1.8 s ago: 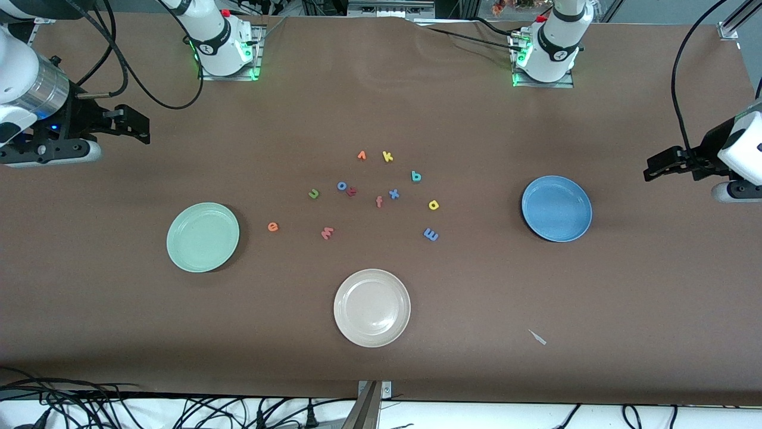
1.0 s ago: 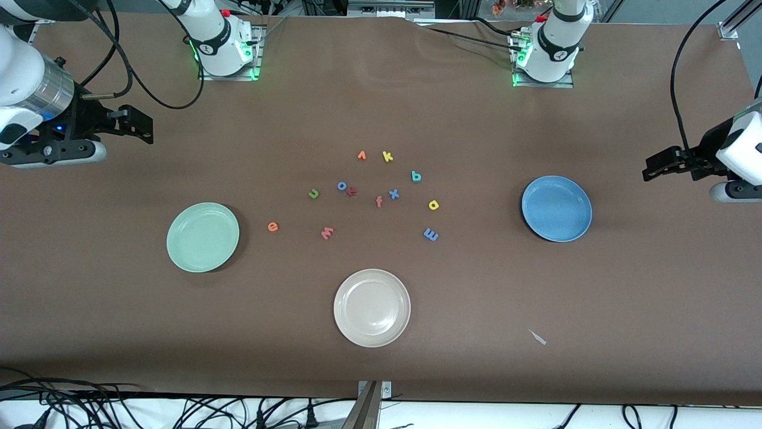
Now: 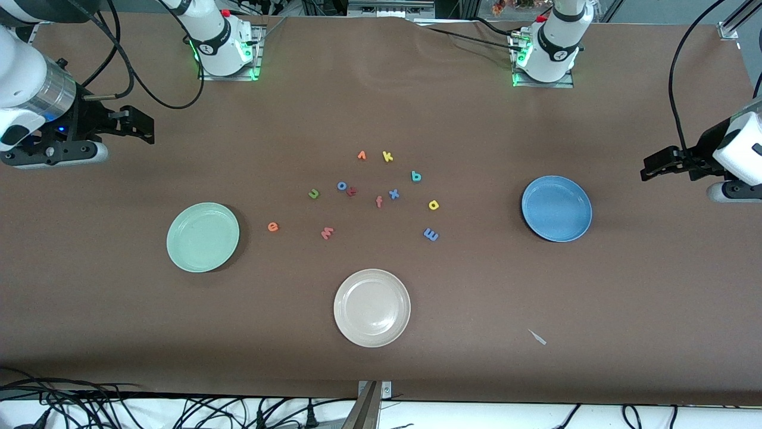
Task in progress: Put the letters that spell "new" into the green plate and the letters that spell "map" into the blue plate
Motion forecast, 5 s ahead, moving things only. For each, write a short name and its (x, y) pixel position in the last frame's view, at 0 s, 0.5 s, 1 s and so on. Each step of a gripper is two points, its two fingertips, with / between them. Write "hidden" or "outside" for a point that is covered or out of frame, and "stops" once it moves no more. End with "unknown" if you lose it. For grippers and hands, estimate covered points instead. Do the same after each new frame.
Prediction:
robot's left gripper: (644, 176)/(688, 176) (644, 176)/(688, 176) (643, 176)/(688, 176) (586, 193)/(627, 194) (481, 212)/(517, 210) (435, 204)/(467, 202) (417, 198)/(448, 196) (420, 201)/(444, 199) (424, 202)/(442, 200) (427, 203)/(437, 202) (431, 208)/(440, 207)
robot's right gripper: (104, 144)/(151, 140) (105, 145)/(152, 141) (108, 151)/(155, 146) (123, 161)/(169, 156) (153, 182)/(197, 177) (203, 206)/(242, 203) (227, 219)/(263, 216) (243, 221)/(276, 219) (253, 219)/(285, 216) (259, 227)/(289, 224) (261, 230)/(289, 226)

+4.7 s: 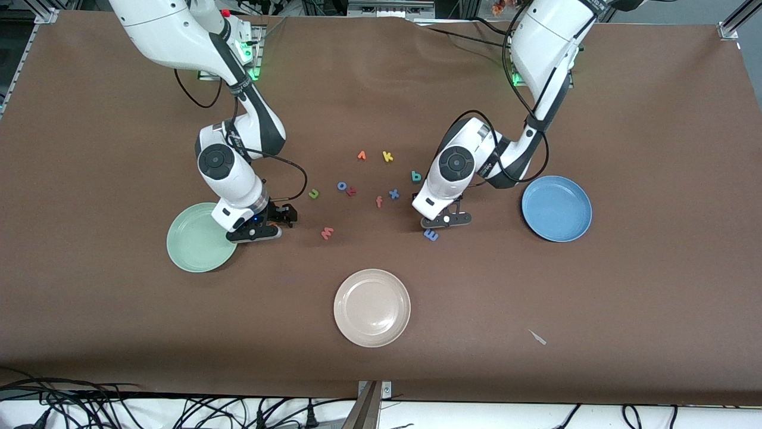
robot's left gripper: (428, 203)/(436, 202) (431, 208)/(440, 207) (450, 210)/(460, 209) (517, 210)/(527, 212) (549, 209)/(558, 212) (546, 199)/(563, 204) (500, 204)/(532, 205) (432, 222)/(458, 207) (423, 243)/(444, 222) (420, 244)/(436, 226) (428, 241)/(434, 234)
robot's right gripper: (259, 228)/(289, 225) (261, 230)/(288, 227) (263, 232)/(287, 229) (265, 232)/(284, 230) (266, 231)/(281, 229) (267, 230)/(276, 229) (235, 234)/(245, 231) (205, 239)/(216, 236) (199, 240)/(221, 233) (237, 230)/(259, 227) (282, 207)/(303, 209)

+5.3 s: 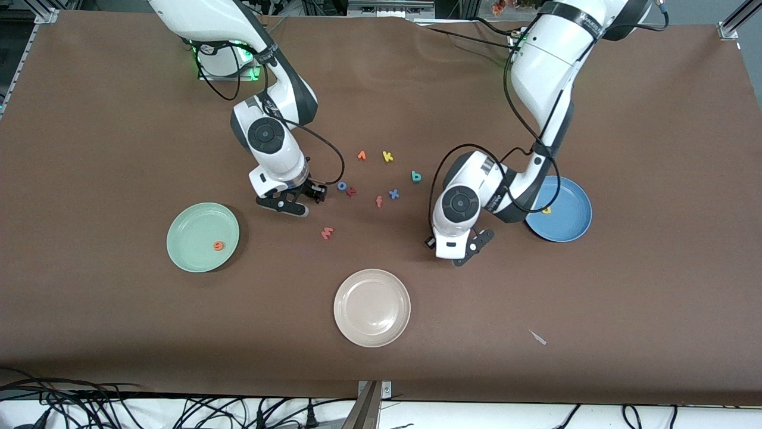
green letter n: hidden (313, 193) (313, 193) (313, 193) (307, 195) (301, 198) (261, 208) (217, 214) hidden hidden (194, 223)
robot's left gripper: (438, 236)/(445, 231) (488, 226)/(497, 223) (530, 216)/(539, 215) (535, 204)/(544, 203) (526, 198)/(552, 200) (463, 187)/(494, 187) (417, 173)/(447, 173) (405, 176)/(433, 176) (411, 177)/(425, 177) (423, 182)/(432, 182) (472, 192)/(482, 193)
robot's right gripper: (297, 196)/(317, 201) (303, 189)/(321, 195) (304, 189)/(322, 195) (304, 190)/(322, 196) (308, 191)/(320, 195) (307, 194)/(315, 196) (254, 204)/(263, 205) (212, 212)/(223, 212) (202, 214)/(215, 214) (236, 211)/(254, 212) (293, 209)/(311, 212)

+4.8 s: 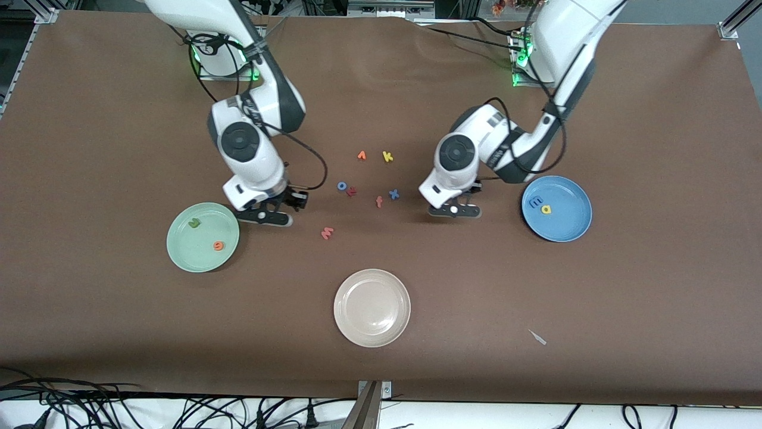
pink letter w: (327, 232) (327, 232) (327, 232) (327, 232) (327, 232) (318, 234) (269, 239) (215, 233) (207, 226) stops
robot's left gripper: (448, 191)/(457, 191) (515, 198)/(525, 200) (559, 196)/(568, 200) (560, 194)/(582, 205) (588, 196)/(620, 208) (617, 196)/(653, 204) (654, 170)/(698, 175) (640, 148)/(687, 156) (643, 142)/(691, 150) stops
robot's right gripper: (277, 206)/(295, 209) (301, 218)/(321, 224) (311, 226)/(330, 234) (317, 226)/(335, 234) (324, 230)/(334, 234) (318, 231)/(326, 234) (264, 233)/(273, 235) (205, 231)/(215, 230) (189, 219)/(212, 217) (180, 217)/(216, 215) (161, 201)/(202, 197)

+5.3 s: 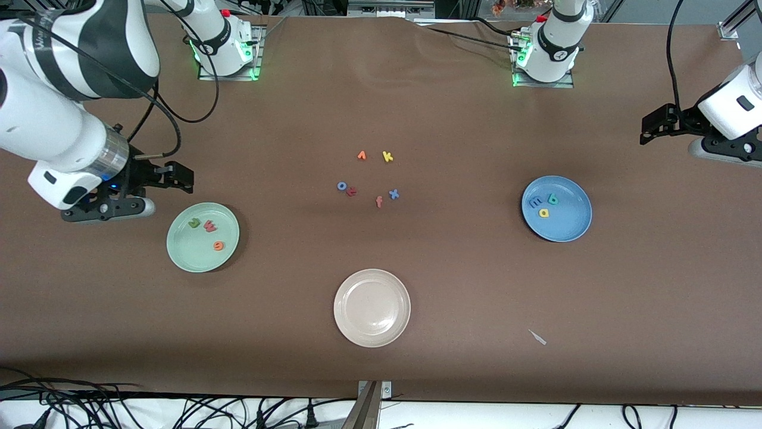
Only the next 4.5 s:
robot's right gripper: (146, 194)/(189, 189) (136, 185)/(180, 178) (108, 164)/(154, 158) (106, 161)/(153, 155) (95, 158)/(142, 154) stops

